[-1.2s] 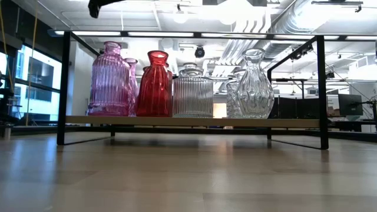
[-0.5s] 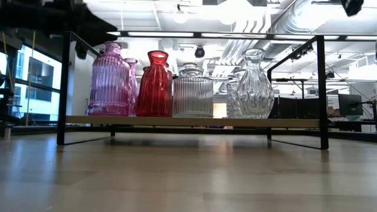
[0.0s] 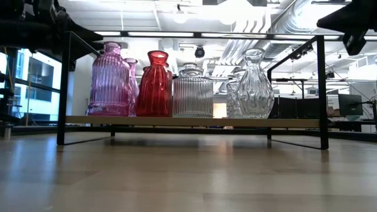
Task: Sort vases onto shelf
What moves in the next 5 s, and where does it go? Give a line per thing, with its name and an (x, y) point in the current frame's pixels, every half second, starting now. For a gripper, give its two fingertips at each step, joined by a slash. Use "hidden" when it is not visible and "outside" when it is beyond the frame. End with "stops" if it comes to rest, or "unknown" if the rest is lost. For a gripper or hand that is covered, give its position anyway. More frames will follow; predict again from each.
robot's left gripper: (105, 44)/(104, 37) (102, 47)/(101, 40) (102, 49)/(101, 41) (102, 48)/(101, 42) (102, 48)/(101, 42) (99, 42)/(95, 36) (103, 46)/(100, 41) (102, 54)/(99, 49) stops
robot's right gripper: (317, 21)/(317, 21) outside outside outside outside outside (320, 8)/(320, 8) (331, 12)/(331, 12) (328, 29)/(328, 29) stops

